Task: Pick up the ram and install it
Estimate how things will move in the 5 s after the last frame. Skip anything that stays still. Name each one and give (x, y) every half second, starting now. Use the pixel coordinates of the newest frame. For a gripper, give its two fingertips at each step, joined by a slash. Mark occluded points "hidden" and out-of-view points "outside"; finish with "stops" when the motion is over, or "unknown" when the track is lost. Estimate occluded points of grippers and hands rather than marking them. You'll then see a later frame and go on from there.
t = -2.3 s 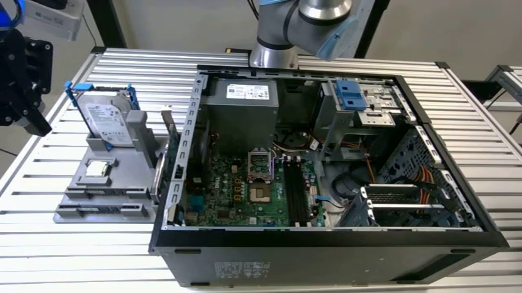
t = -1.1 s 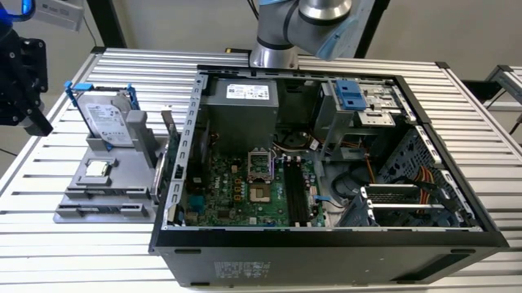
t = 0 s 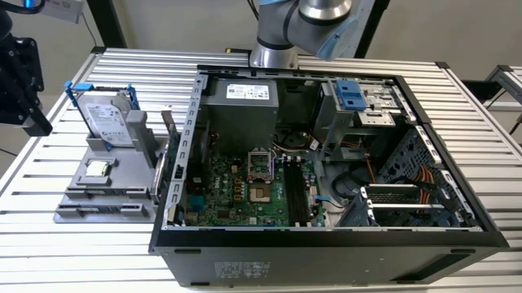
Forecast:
gripper: (42, 131)/(42, 131) (42, 132)/(42, 132) (42, 132)/(42, 132) (42, 132)/(42, 132) (42, 132)/(42, 132) (51, 101)/(19, 153) (51, 101)/(19, 153) (51, 101)/(19, 153) (51, 101)/(20, 154) (53, 103)/(20, 155) (55, 105)/(22, 158)

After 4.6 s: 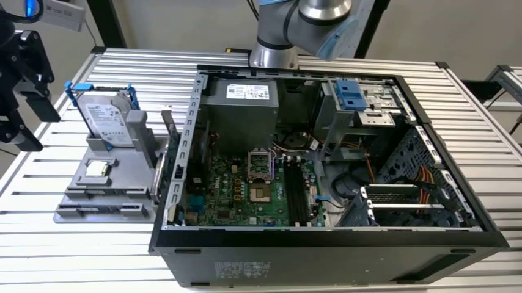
gripper: (53, 103)/(20, 156) (55, 106)/(22, 158) (56, 108)/(24, 160) (58, 111)/(27, 163) (60, 113)/(29, 165) (61, 115)/(30, 167) (61, 116)/(31, 167) (62, 118)/(32, 169) (64, 120)/(34, 171) (65, 122)/(36, 173) (67, 124)/(38, 176)

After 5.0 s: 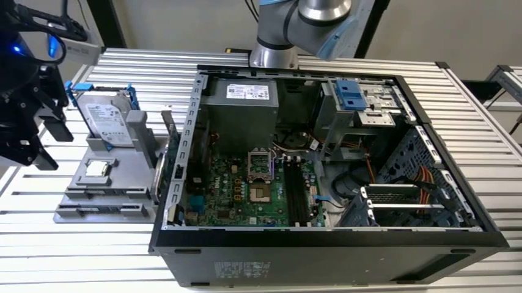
gripper: (67, 124)/(38, 176) (67, 127)/(39, 178) (68, 129)/(40, 180) (69, 131)/(42, 182) (71, 133)/(43, 184) (72, 135)/(45, 187) (73, 137)/(46, 188) (74, 139)/(48, 190) (75, 141)/(49, 192) stops

